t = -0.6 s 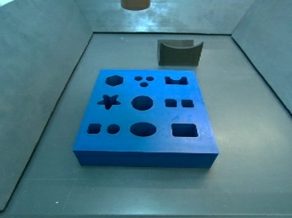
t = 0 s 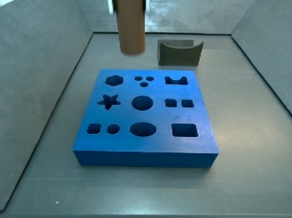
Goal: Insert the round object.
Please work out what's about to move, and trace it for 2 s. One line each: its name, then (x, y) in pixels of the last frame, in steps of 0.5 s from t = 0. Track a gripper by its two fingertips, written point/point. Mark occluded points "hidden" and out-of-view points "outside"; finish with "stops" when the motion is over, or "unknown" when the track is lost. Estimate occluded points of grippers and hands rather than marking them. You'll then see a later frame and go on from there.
brown cylinder peg: (131, 22) (130, 52) (133, 71) (141, 81) (139, 93)
robot gripper: (114, 13)/(146, 12) (114, 51)/(144, 51) (117, 71)/(145, 73) (128, 80)/(154, 82) (127, 93)/(151, 98)

